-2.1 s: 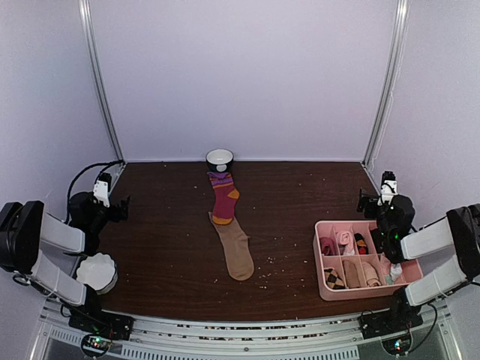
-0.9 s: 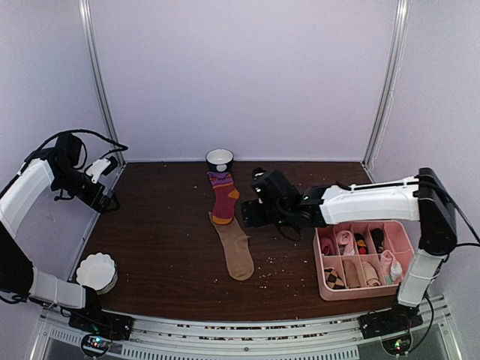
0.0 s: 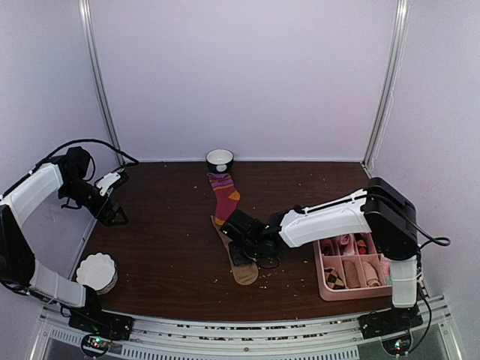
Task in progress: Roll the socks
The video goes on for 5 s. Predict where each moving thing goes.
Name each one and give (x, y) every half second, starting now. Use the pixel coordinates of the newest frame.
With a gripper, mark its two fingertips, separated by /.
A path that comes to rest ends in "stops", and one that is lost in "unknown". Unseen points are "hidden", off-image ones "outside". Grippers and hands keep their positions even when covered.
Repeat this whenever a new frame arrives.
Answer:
tan ribbed sock: (237, 252) (234, 258) (221, 258) (257, 272) (255, 266) (238, 251) (221, 237) (231, 255) (240, 272) (238, 270) (231, 259)
magenta striped sock: (224, 198) (228, 209) (229, 214) (229, 214) (217, 213) (201, 212) (185, 210) stops
robot's left gripper: (113, 208)/(127, 222) (118, 209)/(131, 222) (120, 209)/(132, 222) (171, 189)/(182, 206) (222, 191)/(232, 211) (203, 193)/(214, 215) (158, 183)/(174, 202) (162, 198)/(176, 215) (177, 219)/(179, 245) (202, 256)/(190, 281) (207, 258)/(196, 283)
robot's right gripper: (240, 253)/(240, 253) (229, 232)/(229, 232) (214, 245)/(215, 245) (267, 268)/(268, 268) (272, 268)/(273, 267) (265, 252)/(265, 252) (212, 231)/(212, 230) (263, 264)/(267, 246) (268, 246)/(282, 237) (276, 256)/(278, 255) (248, 227)/(251, 226)

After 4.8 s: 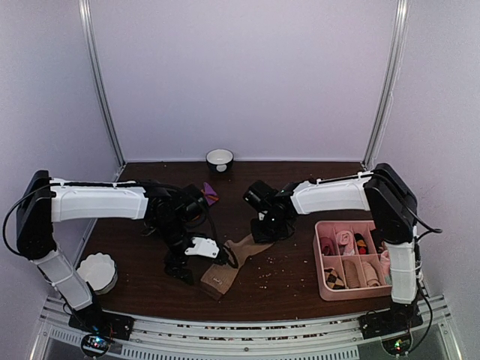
tan ribbed sock: (233, 262) (228, 255) (228, 254) (228, 254) (228, 254) (227, 253) (225, 251) (227, 252) stops
robot's left gripper: (204, 259)/(193, 284) (202, 244)/(197, 268) (222, 223)/(223, 242) (226, 231)/(229, 250) (225, 231)/(228, 250) (229, 227)/(233, 247) (229, 228)/(233, 247) (223, 228)/(228, 248) (193, 228)/(193, 253) (204, 246)/(202, 269) (201, 232)/(204, 252)
robot's right gripper: (263, 239)/(263, 239) (245, 217)/(267, 212) (278, 214)/(307, 204) (241, 301)/(249, 270) (232, 293)/(227, 271) (223, 295)/(216, 280) (209, 287)/(208, 285) (218, 289)/(218, 289) (231, 283)/(231, 283) (231, 290)/(242, 269) (253, 270)/(276, 242)

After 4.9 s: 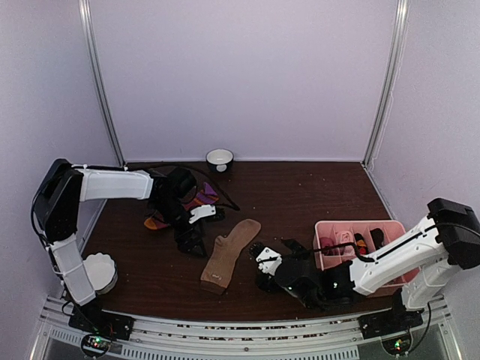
robot's left gripper: (204, 236)/(206, 256) (198, 234)/(201, 253) (198, 238)/(201, 256) (198, 237)/(201, 255) (192, 242)/(194, 261) (186, 242)/(186, 266) (195, 255)/(191, 281) (201, 259)/(195, 283) (203, 268)/(198, 283) (202, 277)/(202, 278) (200, 282)/(200, 282)
robot's right gripper: (257, 270)/(280, 243) (238, 294)/(246, 267) (229, 298)/(228, 276) (219, 294)/(217, 283) (216, 281)/(216, 281) (225, 275)/(225, 275) (225, 281)/(225, 281) (212, 281)/(212, 281) (212, 280)/(212, 280) (210, 280)/(214, 279) (232, 253)/(240, 253)

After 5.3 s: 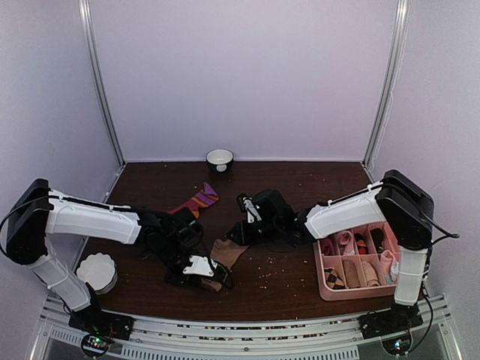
tan ribbed sock: (229, 254) (229, 252) (230, 251) (231, 250) (232, 249) (232, 249) (232, 248) (231, 247) (232, 244) (233, 240) (233, 239)
robot's left gripper: (200, 285)/(199, 285) (203, 286)/(203, 286) (209, 287)/(208, 287) (209, 283)/(209, 284) (209, 284)/(209, 284) (210, 284)/(209, 284) (209, 284)/(209, 284) (209, 284)/(209, 284) (200, 262)/(198, 278) (205, 270)/(197, 289) (214, 269)/(207, 285)
robot's right gripper: (229, 235)/(234, 235) (239, 234)/(243, 233) (257, 216)/(285, 211) (261, 249)/(282, 239) (221, 293)/(232, 277) (212, 289)/(218, 279) (215, 285)/(221, 278) (218, 284)/(219, 283) (222, 283)/(222, 283) (223, 276)/(223, 276) (222, 274)/(222, 274)

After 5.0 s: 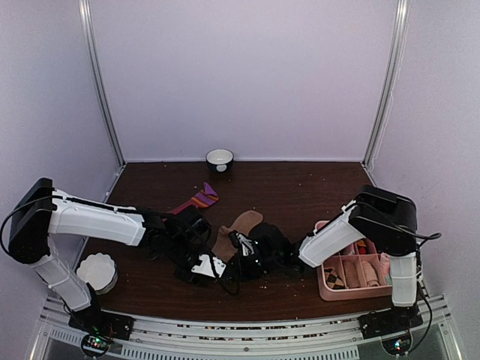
tan ribbed sock: (233, 239) (233, 239) (233, 239) (235, 239) (234, 243) (231, 250) (233, 250) (232, 250) (232, 250) (231, 250) (229, 247)
robot's left gripper: (215, 270)/(207, 285) (213, 270)/(207, 281) (215, 269)/(211, 277) (214, 272)/(214, 273) (210, 275)/(210, 275) (209, 283)/(209, 283) (214, 281)/(214, 281) (210, 285)/(210, 285) (209, 286)/(209, 286) (208, 286)/(208, 286) (198, 250)/(194, 269)
robot's right gripper: (222, 274)/(222, 274) (222, 274)/(222, 274) (223, 276)/(223, 276) (225, 274)/(228, 275) (247, 271)/(254, 271) (267, 242)/(295, 234) (257, 280)/(283, 257) (214, 304)/(220, 281) (215, 295)/(216, 286) (216, 287)/(216, 287) (218, 284)/(219, 284)

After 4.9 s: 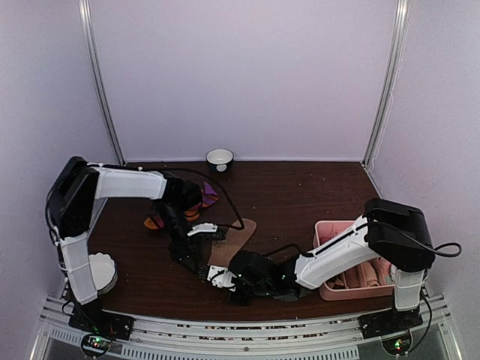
robot's left gripper: (200, 263)/(197, 274) (204, 256)/(198, 275) (214, 266)/(209, 282) (212, 269)/(208, 281) (215, 262)/(210, 280) (215, 271)/(211, 283) (216, 274)/(215, 275) (212, 277)/(212, 278) stops
robot's right gripper: (219, 285)/(219, 284) (223, 281)/(223, 280) (223, 282)/(223, 282) (222, 282)/(223, 282) (220, 283)/(220, 282) (221, 282)/(221, 282) (223, 277)/(229, 273) (234, 265)/(251, 256) (273, 224)/(301, 215) (253, 283)/(266, 263) (212, 282)/(215, 271)

